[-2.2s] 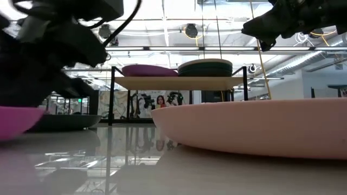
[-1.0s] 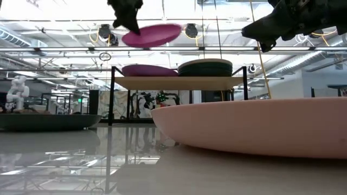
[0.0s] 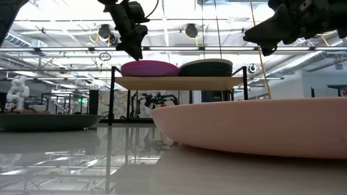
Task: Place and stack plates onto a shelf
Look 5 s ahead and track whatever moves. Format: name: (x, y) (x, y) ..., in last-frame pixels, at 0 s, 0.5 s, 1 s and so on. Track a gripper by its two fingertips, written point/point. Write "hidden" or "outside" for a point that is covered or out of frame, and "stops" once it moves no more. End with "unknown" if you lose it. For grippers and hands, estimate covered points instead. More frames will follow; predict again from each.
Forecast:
pale pink plate: (268, 127) (268, 127) (268, 127) (268, 127) (268, 127) (268, 127) (268, 127) (268, 125) (263, 113) (259, 101) (218, 66)
robot's left gripper: (139, 61)/(142, 59) (132, 9)/(135, 7) outside (141, 8)/(141, 1) (145, 19)/(145, 13) stops
robot's right gripper: (245, 35)/(243, 39) (245, 36)/(243, 39) (247, 36)/(244, 40) (240, 44)/(237, 48) (227, 72)/(224, 75) (222, 104)/(220, 107) (237, 99)/(230, 105) (235, 100)/(227, 107) (240, 130)/(233, 135) (232, 118)/(231, 118) (201, 55)/(201, 55)

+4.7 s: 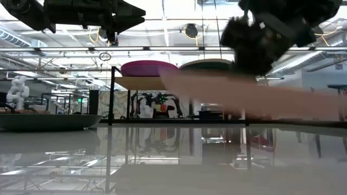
pale pink plate: (258, 96) (191, 46) (164, 47) (148, 60) (150, 62) stops
dark green plate: (42, 122) (42, 122) (42, 122) (42, 122) (42, 122) (42, 122) (42, 122) (42, 122) (42, 122) (50, 114) (69, 96)
robot's left gripper: (145, 19)/(145, 13) (140, 7)/(140, 1) outside outside outside (128, 19)/(129, 14) (110, 63)/(111, 59) (110, 79)/(113, 75) (91, 92)/(94, 89) (62, 127)/(65, 130) (68, 106)/(68, 106)
robot's right gripper: (219, 94)/(219, 94) (199, 49)/(199, 50) (177, 38)/(177, 38) (164, 61)/(164, 61) (166, 58)/(168, 60) (190, 30)/(191, 33) (232, 31)/(230, 34) (239, 41)/(237, 45) stops

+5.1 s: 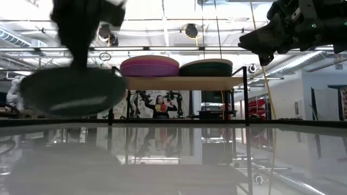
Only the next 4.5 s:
dark green plate: (73, 92) (116, 68) (151, 50) (151, 54) (150, 58) (150, 61) stops
robot's left gripper: (83, 76)/(83, 76) (152, 9)/(152, 9) (154, 42)/(155, 42) (149, 28)/(150, 26) outside (94, 12)/(92, 6) (90, 44)/(87, 40) (88, 54)/(85, 49) (87, 59)/(84, 54) (87, 58)/(84, 54)
robot's right gripper: (239, 41)/(237, 45) (239, 38)/(237, 43) (240, 43)/(237, 48) (246, 34)/(243, 39) (262, 48)/(259, 51) (267, 47)/(264, 50) (271, 50)/(268, 53) (270, 61)/(266, 64) (270, 68)/(267, 71) (270, 69)/(267, 71)

